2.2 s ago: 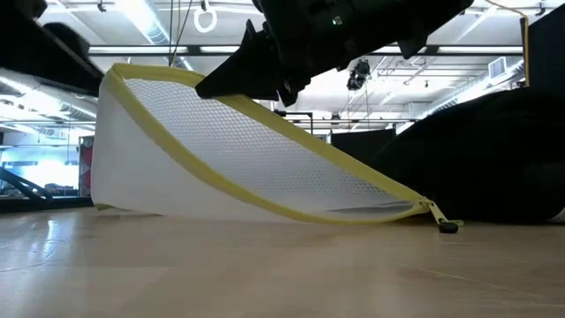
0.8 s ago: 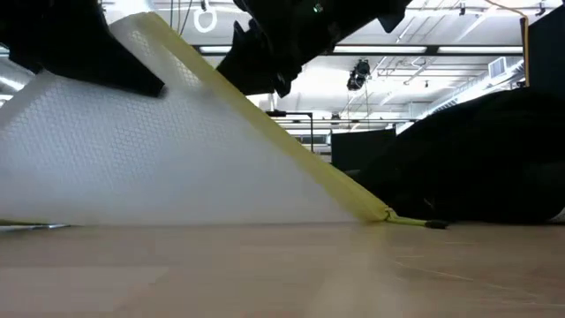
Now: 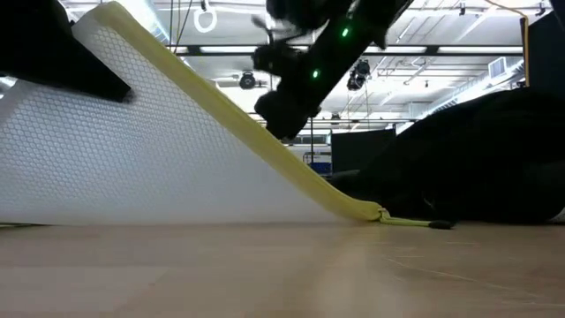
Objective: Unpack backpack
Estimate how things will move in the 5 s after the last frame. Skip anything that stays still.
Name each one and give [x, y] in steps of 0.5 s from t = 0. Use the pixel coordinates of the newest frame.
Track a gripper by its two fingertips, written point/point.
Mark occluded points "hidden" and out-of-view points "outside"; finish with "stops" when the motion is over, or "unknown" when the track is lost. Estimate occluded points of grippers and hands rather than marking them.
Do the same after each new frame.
robot's right gripper: [264, 143]/[270, 137] [267, 161]/[273, 158] [280, 175]/[287, 170] [282, 207]/[287, 202] [285, 204]/[285, 204] [273, 168]/[275, 165] [282, 179]/[291, 171] [282, 179]/[287, 174] [286, 198]/[292, 191] [286, 182]/[286, 182] [322, 81]/[322, 81]

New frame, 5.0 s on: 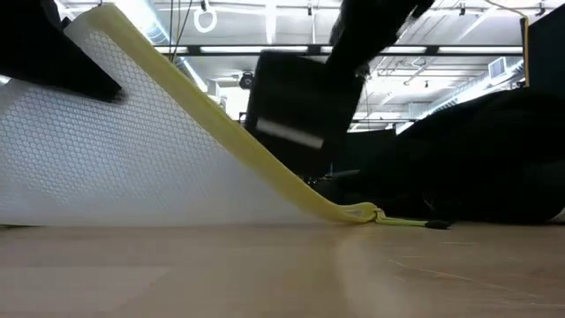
white mesh pouch with yellow zipper: [139, 144] [137, 144] [137, 144] [135, 153] [146, 136] [174, 122] [196, 117] [187, 126] [183, 131] stops
black calculator with white label: [301, 112] [391, 69] [332, 69] [298, 41] [266, 18] [247, 9] [251, 12] [264, 10] [269, 8] [258, 4] [253, 4]
robot's left gripper: [121, 99]/[121, 99] [121, 92]/[121, 92] [126, 93]/[126, 93] [128, 123]/[128, 123] [146, 76]/[146, 76] [170, 4]/[170, 4] outside [159, 36]/[159, 36] [159, 44]/[159, 44] stops
robot's right gripper: [322, 81]/[322, 81] outside outside outside outside outside outside outside outside outside outside

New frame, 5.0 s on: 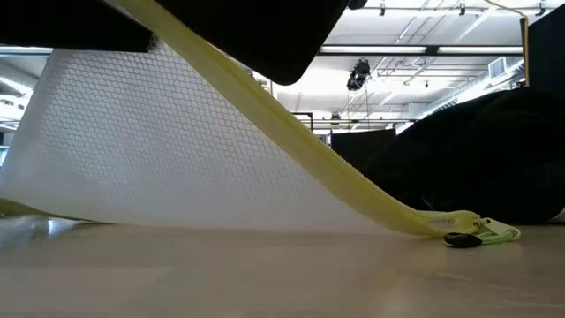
white mesh pouch with yellow zipper: [180, 133] [200, 135] [204, 131] [208, 127] [212, 124] [212, 117] [214, 115] [231, 115] [229, 117] [227, 118] [238, 117]
black calculator with white label: [253, 4] [253, 5] [263, 5] [273, 4] [282, 4] [293, 2] [318, 9] [290, 3] [313, 20] [337, 38] [348, 48]
robot's left gripper: [157, 45]/[157, 45] [185, 58]/[185, 58] [180, 58]/[180, 58] [187, 29]/[187, 29] outside outside outside outside outside outside outside
robot's right gripper: outside outside outside outside outside outside outside outside outside [426, 31]/[426, 31] [419, 41]/[419, 41]

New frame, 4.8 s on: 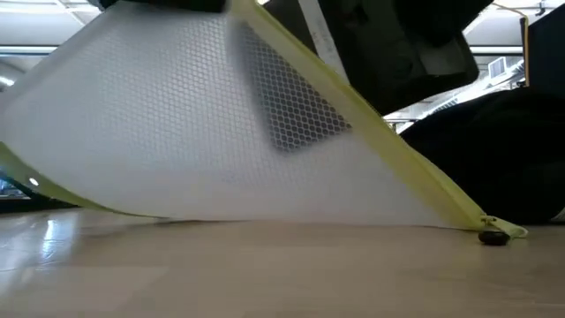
white mesh pouch with yellow zipper: [225, 119] [257, 115] [290, 110] [322, 106] [286, 95] [281, 82] [271, 70] [250, 84] [229, 97] [220, 99] [216, 99]
black calculator with white label: [351, 49] [344, 48] [336, 47] [328, 46] [328, 82] [309, 81] [330, 107] [356, 104] [330, 141] [315, 149] [309, 154]
robot's left gripper: [234, 10]/[234, 10] outside outside outside outside outside outside outside outside outside outside
robot's right gripper: [432, 43]/[432, 43] [412, 39]/[412, 39] [483, 20]/[483, 20] [409, 43]/[409, 43] [385, 86]/[385, 86] [346, 97]/[346, 97] [364, 119]/[364, 119] [414, 112]/[414, 112] [366, 179]/[365, 179] [348, 153]/[346, 154] [355, 134]/[348, 135]

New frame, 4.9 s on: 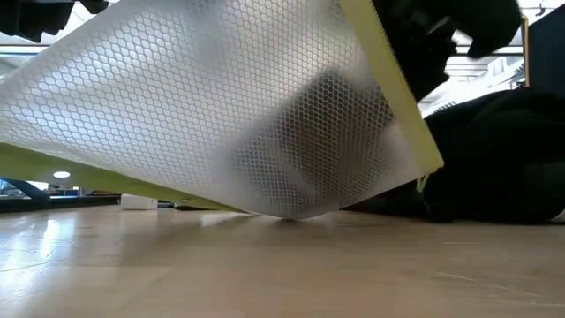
white mesh pouch with yellow zipper: [216, 99] [216, 99] [220, 99] [221, 99] [222, 99] [222, 99] [216, 99] [263, 79] [319, 75] [314, 76] [314, 77]
black calculator with white label: [309, 148] [307, 169] [314, 173] [316, 175] [318, 176] [319, 177] [318, 178] [322, 135] [309, 122] [314, 131] [316, 133]
robot's right gripper: [356, 145]/[352, 145] [370, 128]/[353, 130] [432, 118]/[400, 119] [514, 126]/[473, 126] [514, 170]/[474, 153] [468, 213]/[440, 191] [423, 177]/[422, 176] [417, 24]/[417, 24] outside [458, 3]/[458, 3] [536, 110]/[531, 111]

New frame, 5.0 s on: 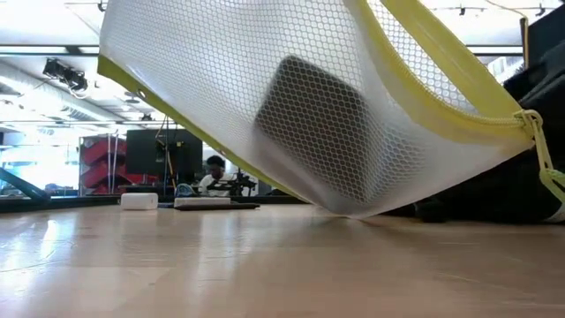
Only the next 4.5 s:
white mesh pouch with yellow zipper: [314, 77] [314, 77] [309, 75] [260, 79] [273, 72] [298, 92] [295, 115] [287, 131] [291, 133] [309, 146]
black calculator with white label: [316, 133] [317, 134] [314, 135] [302, 146] [350, 99] [379, 106] [364, 135] [355, 150] [327, 161] [313, 198]
robot's left gripper: outside outside outside outside outside [216, 18]/[216, 18] [194, 63]/[194, 63] [184, 116]/[184, 116] [175, 162]/[175, 162] [160, 187]/[160, 187]
robot's right gripper: [531, 114]/[526, 116] [552, 240]/[488, 205] [470, 181]/[422, 145] [431, 110]/[429, 110] outside outside [426, 28]/[426, 28] [421, 64]/[418, 67] [447, 52]/[431, 66] [421, 26]/[405, 49]

